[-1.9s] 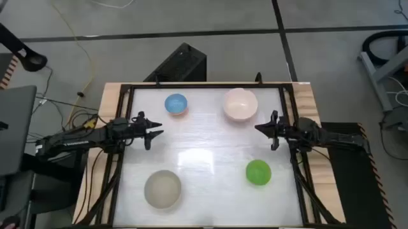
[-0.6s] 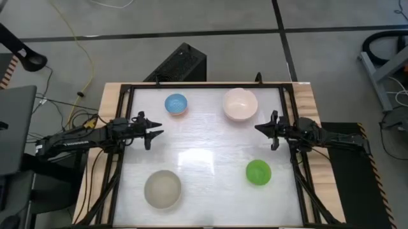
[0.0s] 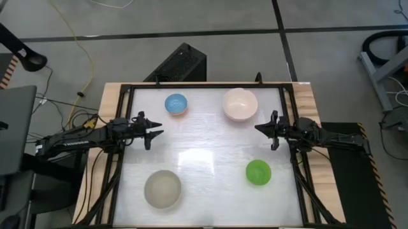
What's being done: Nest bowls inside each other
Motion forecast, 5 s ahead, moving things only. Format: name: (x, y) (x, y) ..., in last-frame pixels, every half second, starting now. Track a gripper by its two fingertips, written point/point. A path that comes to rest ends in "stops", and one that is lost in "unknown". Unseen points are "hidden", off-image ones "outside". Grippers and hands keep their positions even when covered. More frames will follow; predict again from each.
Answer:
beige bowl: (163, 190) (163, 190) (163, 190) (163, 190) (163, 190) (163, 190) (163, 190) (163, 190) (167, 191) (177, 182) (210, 131)
right gripper: (254, 126)/(254, 127) (254, 126)/(254, 127) (259, 119)/(258, 120) (256, 118)/(256, 119) (224, 134)/(224, 136) (189, 157)/(190, 161) (170, 162)/(170, 173) (171, 169)/(171, 178) (174, 173)/(174, 177) (183, 164)/(183, 167) (225, 122)/(224, 124)

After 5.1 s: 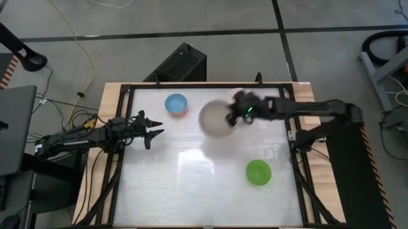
beige bowl: (217, 119) (233, 102) (240, 98) (240, 103) stops
right gripper: (235, 113)/(233, 114) (251, 99)/(249, 99) (257, 97)/(255, 97) (258, 101)/(256, 102) (258, 102)/(255, 102) (259, 100)/(252, 102) (260, 98)/(251, 102) (259, 104)/(253, 107) (256, 107)/(253, 109) (242, 111)/(240, 112) (233, 112)/(232, 113)

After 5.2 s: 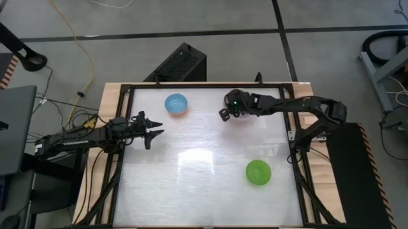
small blue bowl: (176, 104) (176, 104) (176, 104) (176, 104) (176, 104) (176, 104) (179, 103) (197, 100) (219, 97) (239, 97) (240, 98)
right gripper: (232, 111)/(231, 112) (228, 117)/(227, 118) (211, 141)/(211, 142) (198, 124)/(198, 125) (182, 115)/(181, 121) (177, 110)/(177, 117) (179, 110)/(179, 113) (196, 108)/(196, 110) (216, 105)/(215, 107) (233, 105)/(232, 107) (233, 105)/(232, 107)

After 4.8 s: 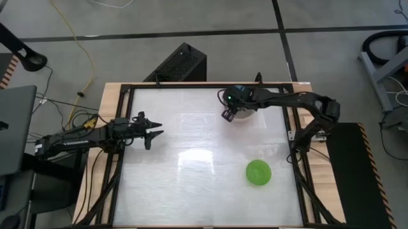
small green bowl: (258, 172) (258, 172) (258, 172) (258, 172) (258, 172) (258, 172) (258, 172) (259, 173) (255, 158) (249, 134) (243, 109)
right gripper: (234, 103)/(233, 105) (232, 107)/(231, 109) (234, 108)/(233, 110) (237, 105)/(231, 111) (237, 99)/(230, 106) (233, 128)/(226, 135) (245, 162)/(249, 170) (249, 173)/(251, 177) (246, 161)/(247, 163) (241, 138)/(241, 140) (235, 115)/(234, 117)

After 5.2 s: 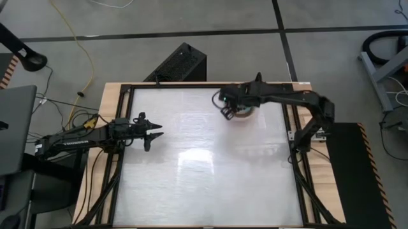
right gripper: (233, 106)/(232, 107) (233, 104)/(232, 106) (233, 106)/(232, 108) (235, 106)/(231, 109) (237, 104)/(230, 111) (237, 97)/(229, 104) (229, 124)/(227, 130) (225, 143)/(226, 149) (235, 135)/(236, 140) (249, 132)/(250, 137) (250, 129)/(250, 134)

